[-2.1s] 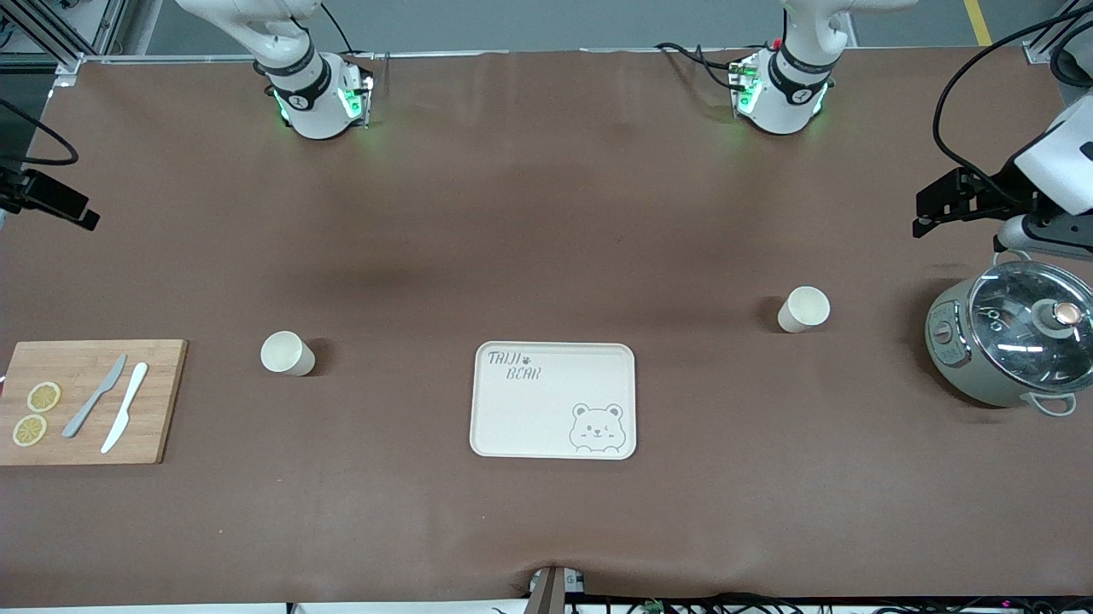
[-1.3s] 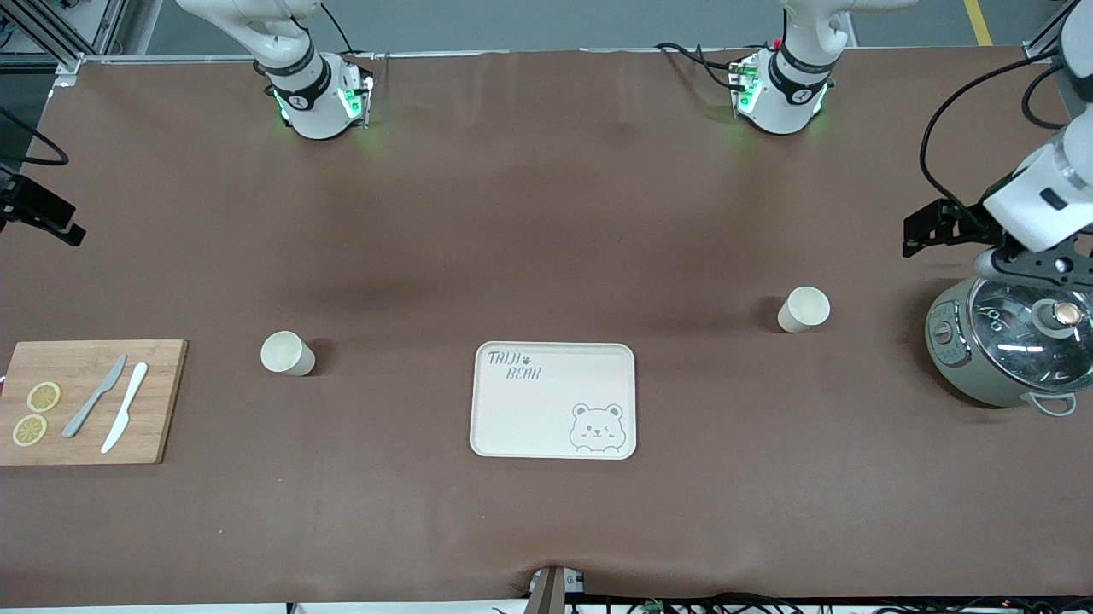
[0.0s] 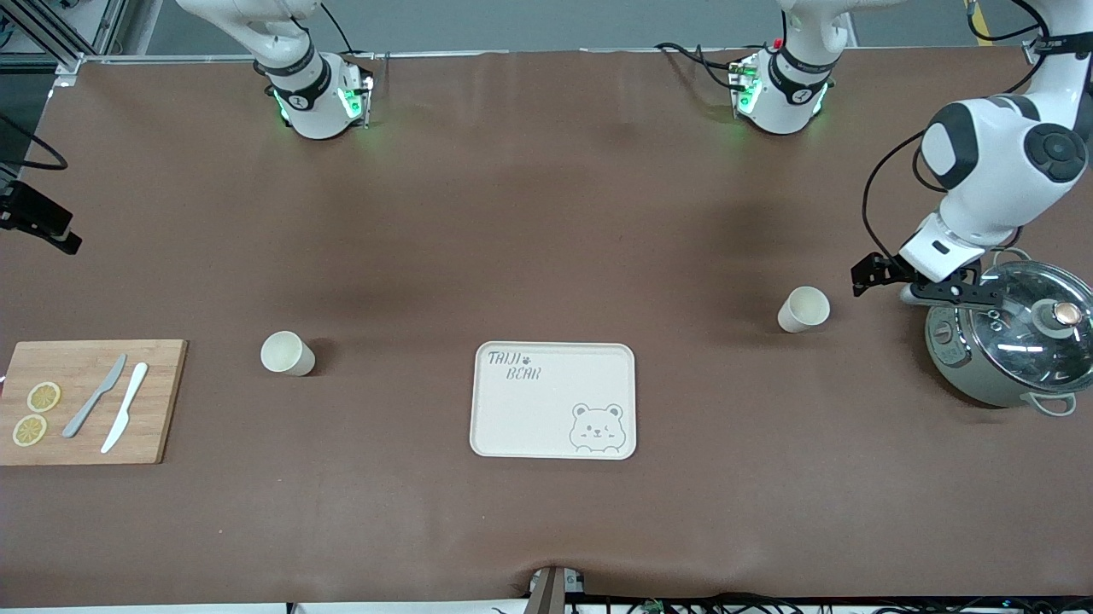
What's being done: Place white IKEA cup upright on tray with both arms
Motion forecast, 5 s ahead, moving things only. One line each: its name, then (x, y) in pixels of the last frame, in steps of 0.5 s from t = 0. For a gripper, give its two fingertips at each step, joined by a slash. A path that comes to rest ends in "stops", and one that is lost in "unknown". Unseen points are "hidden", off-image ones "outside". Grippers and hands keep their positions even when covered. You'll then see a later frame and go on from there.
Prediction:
white cup: (803, 309) (803, 309) (803, 309) (803, 309) (799, 310) (789, 317) (755, 338) (703, 357) (674, 374) (643, 375) (618, 371)
robot's left gripper: (858, 294)/(909, 298) (822, 294)/(870, 300) (806, 305)/(852, 309) (801, 313)/(846, 317) (795, 319)/(821, 319) (802, 322)/(804, 322) (767, 344)/(768, 344) (698, 356)/(700, 355) (688, 379)/(690, 378) (657, 374)/(659, 373) (630, 370)/(632, 370)
robot's right gripper: outside/(75, 248) outside/(76, 248) (3, 243)/(79, 249) (71, 263)/(142, 262) (172, 324)/(233, 318) (205, 360)/(261, 347) (174, 374)/(226, 355) (193, 374)/(240, 357) (204, 374)/(250, 357) (217, 372)/(261, 355) (222, 371)/(265, 353)

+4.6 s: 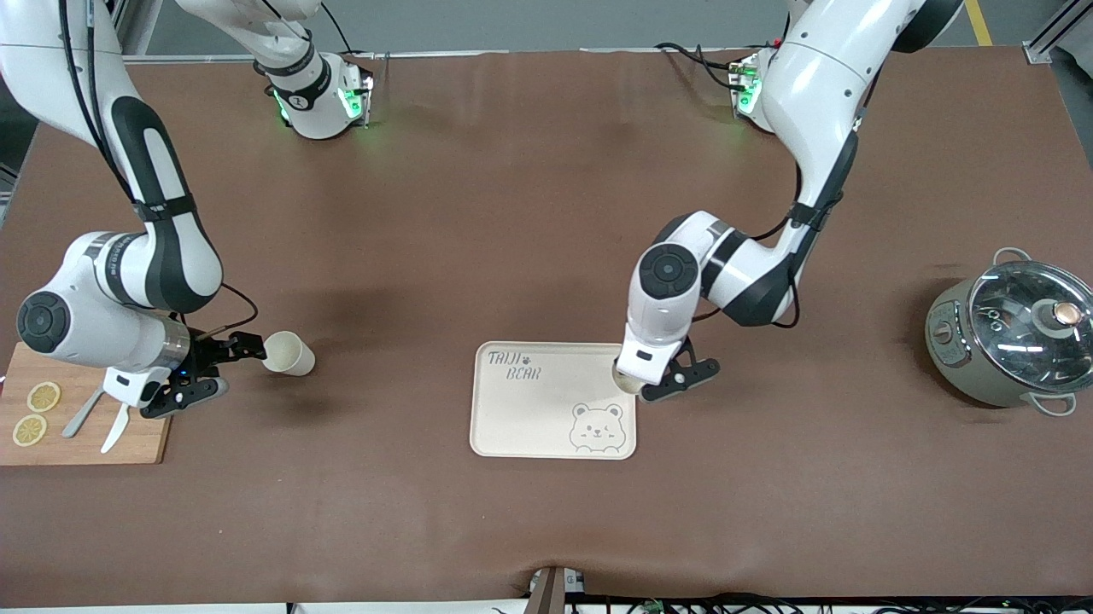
white cup: (634, 372) (612, 370) (592, 367) stops
robot's left gripper: (646, 371)/(648, 370) (625, 372)/(627, 371) (607, 366)/(608, 365) (598, 368)/(600, 368) (596, 371)/(602, 369) (583, 377)/(620, 363) (589, 373)/(632, 355) (618, 356)/(664, 333) (830, 311)/(895, 290) (946, 282)/(1018, 266) (959, 265)/(1031, 253)
robot's right gripper: (218, 372)/(262, 355) (223, 369)/(267, 352) (232, 367)/(275, 349) (238, 365)/(281, 348) (243, 364)/(284, 347) (243, 365)/(286, 348) (244, 365)/(286, 348) (246, 366)/(288, 348) (254, 365)/(288, 351) (266, 361)/(280, 355) (274, 359)/(276, 358)

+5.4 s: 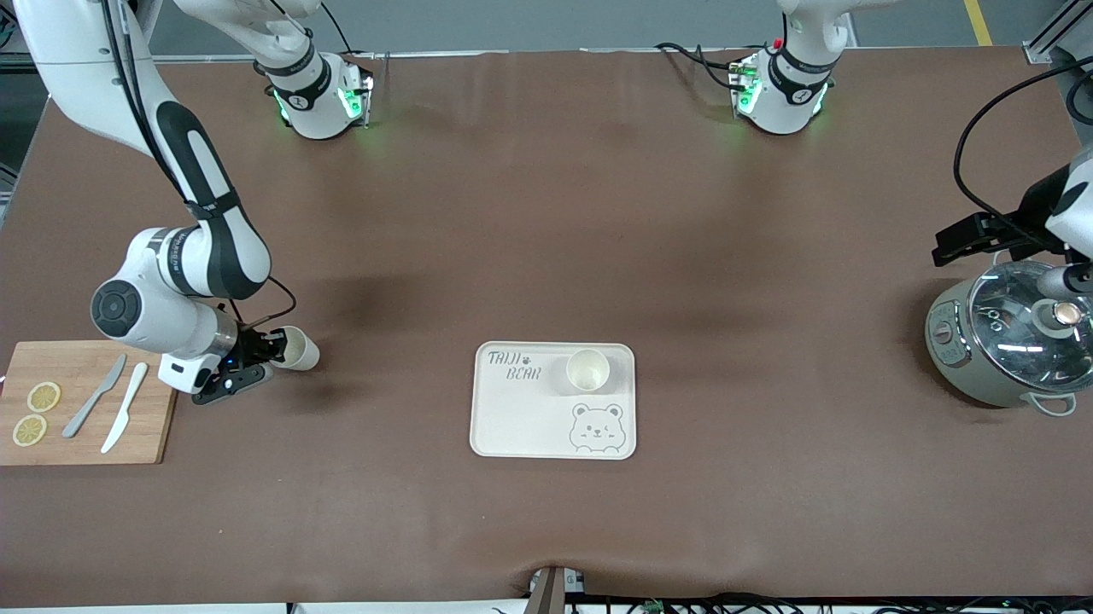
white cup: (294, 348) (332, 343) (405, 349) (461, 369) (501, 379) (509, 379) (515, 379) stops
robot's left gripper: (938, 259)/(1008, 254) (911, 244)/(983, 243) (925, 205)/(998, 207) (906, 222)/(977, 225) (914, 222)/(987, 224) (923, 221)/(999, 226) stops
robot's right gripper: (278, 358)/(280, 357) (315, 348)/(316, 347) (385, 347)/(387, 347) (453, 366)/(455, 366) (488, 377)/(490, 378) (499, 375)/(501, 375) (506, 376)/(508, 376) (507, 377)/(509, 377) (488, 376)/(520, 385) (451, 346)/(499, 358) (330, 230)/(388, 232)

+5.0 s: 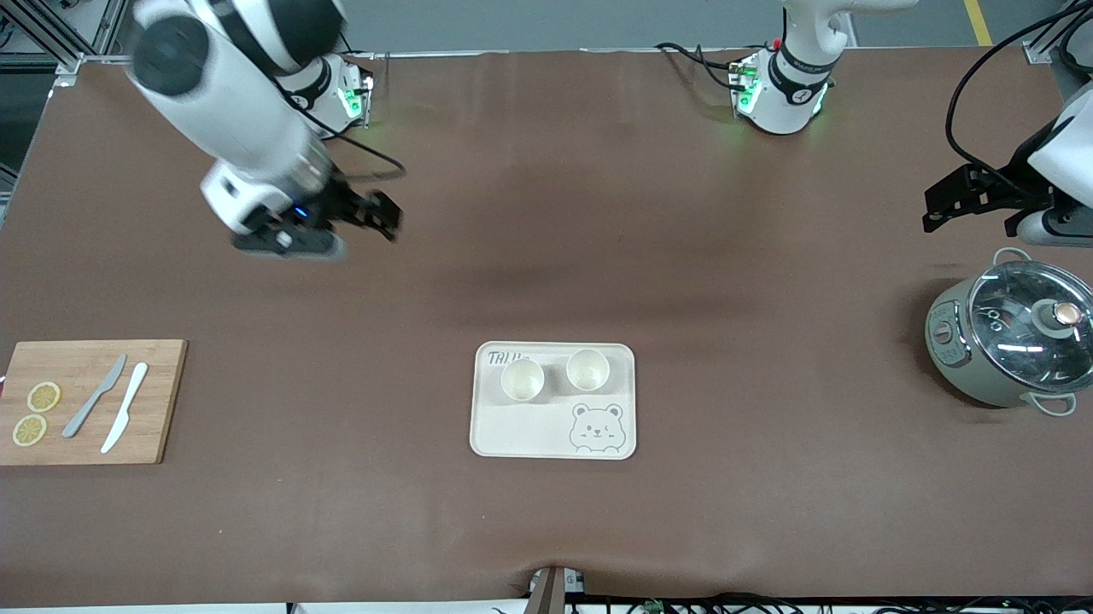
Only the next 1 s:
robot's right gripper: (335, 234)/(393, 236) (154, 206)/(218, 201) (35, 181)/(106, 183)

